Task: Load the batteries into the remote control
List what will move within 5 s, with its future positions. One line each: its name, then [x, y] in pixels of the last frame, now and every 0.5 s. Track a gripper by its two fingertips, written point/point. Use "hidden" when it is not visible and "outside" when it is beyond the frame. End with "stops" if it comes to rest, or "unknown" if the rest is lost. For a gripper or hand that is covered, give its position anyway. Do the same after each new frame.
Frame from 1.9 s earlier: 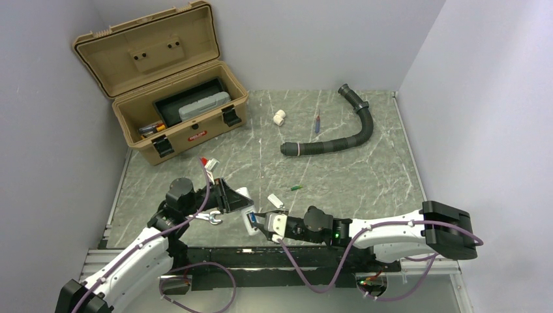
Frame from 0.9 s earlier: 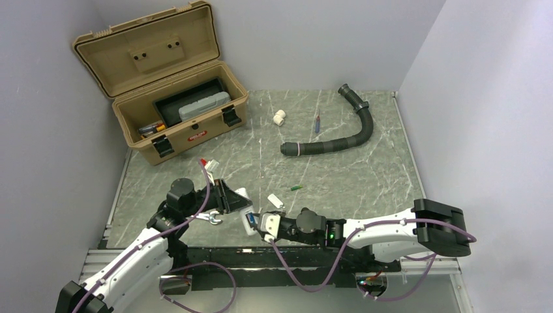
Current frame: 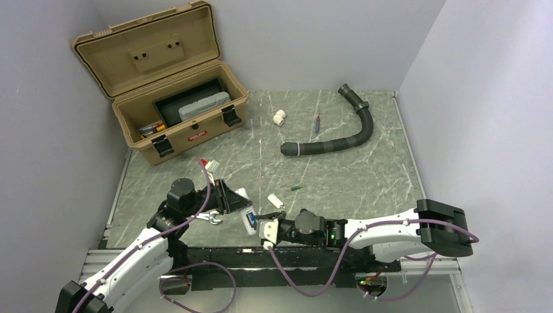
robot's right gripper: [252, 224]/[252, 217] [253, 223]/[254, 217] [253, 224]/[254, 216] [255, 222]/[256, 213] [257, 219]/[260, 208] [260, 220]/[263, 209] [260, 220]/[264, 208] [257, 223]/[262, 209] [247, 207]/[255, 200] [246, 209]/[254, 204] [246, 213]/[253, 209]

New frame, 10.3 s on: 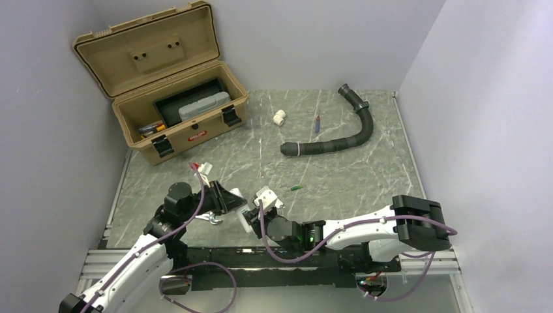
white remote control: [243, 210] [243, 210] [242, 209] [243, 207] [244, 204] [245, 202] [248, 208] [252, 214] [253, 217] stops
robot's left gripper: [243, 199]/[245, 199] [242, 200]/[244, 200] [240, 197]/[243, 196] [240, 197]/[243, 197] [242, 194]/[245, 194] [243, 193]/[245, 193] [248, 199]/[250, 199] [255, 204]/[256, 205] [256, 209]/[258, 210] stops
robot's right gripper: [246, 214]/[248, 213] [246, 214]/[248, 213] [250, 216]/[254, 213] [252, 216]/[256, 212] [258, 216]/[264, 211] [258, 211]/[262, 207] [261, 215]/[262, 210] [267, 231]/[266, 226] [265, 224]/[262, 215] [259, 226]/[257, 218] [257, 225]/[255, 218]

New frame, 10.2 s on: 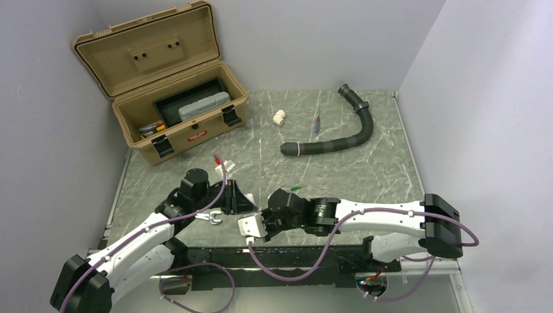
white remote control: [251, 216] [251, 215] [251, 214] [251, 213] [253, 212] [251, 208] [247, 202] stops
robot's left gripper: [255, 207]/[257, 208] [254, 206]/[256, 207] [254, 205]/[256, 206] [254, 203]/[256, 204] [255, 202]/[257, 202] [254, 199]/[256, 200] [248, 193]/[250, 195] stops
robot's right gripper: [255, 223]/[255, 220] [256, 221]/[255, 218] [256, 220]/[256, 216] [258, 217]/[257, 213] [261, 217]/[261, 210] [264, 216]/[271, 196] [258, 212]/[269, 194] [255, 213]/[264, 196] [253, 211]/[261, 196] stops

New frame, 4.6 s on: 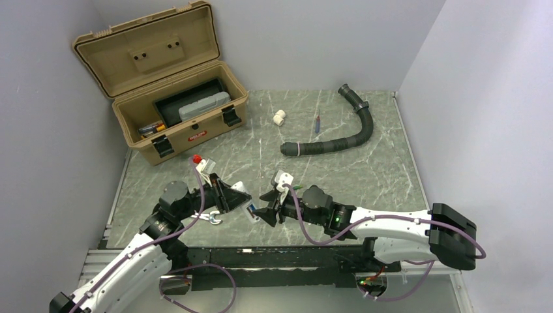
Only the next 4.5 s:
robot's right gripper: [252, 211]/[259, 198] [252, 209]/[258, 198] [251, 208]/[255, 201] [252, 207]/[255, 201] [258, 198]/[270, 181] [290, 183]/[299, 171] [294, 197]/[294, 183] [295, 195]/[293, 185] [293, 189]/[292, 181] [294, 189]/[293, 185]

